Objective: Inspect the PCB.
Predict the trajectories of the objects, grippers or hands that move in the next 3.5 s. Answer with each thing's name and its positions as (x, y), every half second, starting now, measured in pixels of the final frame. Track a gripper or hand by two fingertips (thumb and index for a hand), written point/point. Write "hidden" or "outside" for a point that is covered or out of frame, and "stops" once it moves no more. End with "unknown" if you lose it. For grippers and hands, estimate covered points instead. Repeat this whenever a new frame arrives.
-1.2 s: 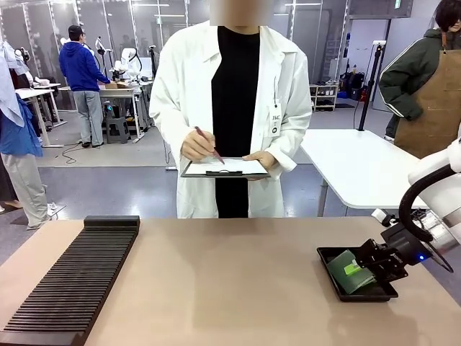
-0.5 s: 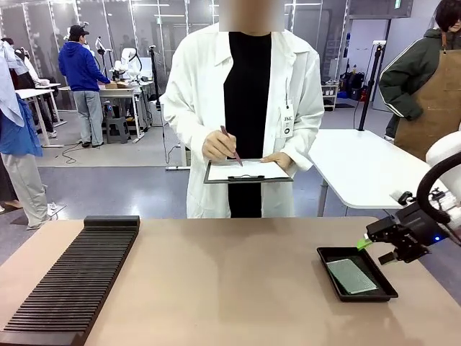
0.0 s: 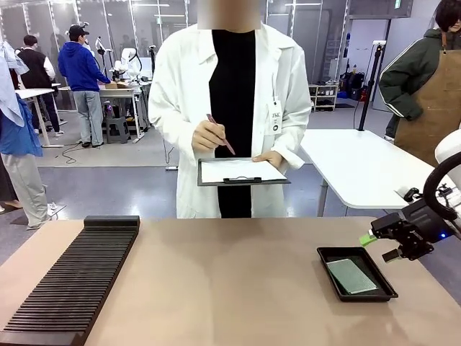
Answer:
clipboard with white paper: (241, 172) (235, 183) (230, 185) (232, 175) (234, 166) (238, 171) (236, 169) (212, 166)
dark red pen: (221, 134) (203, 138) (205, 141) (215, 150) (226, 160) (235, 169) (236, 170) (210, 167)
human hand on the left: (223, 133)/(224, 140) (205, 135)/(207, 142) (207, 137)/(209, 145) (219, 147)/(217, 155) (232, 158)/(225, 165) (239, 167)/(234, 173) (196, 161)/(186, 174) (185, 159)/(180, 167)
human hand on the right: (253, 159)/(259, 170) (243, 163)/(251, 172) (239, 166)/(247, 174) (245, 161)/(251, 170) (251, 155)/(255, 167) (257, 159)/(261, 169) (251, 159)/(257, 169) (235, 155)/(241, 166)
robot's right gripper: (383, 258)/(362, 242) (383, 258)/(362, 241) (383, 257)/(363, 241) (431, 223)/(420, 192) outside outside stops

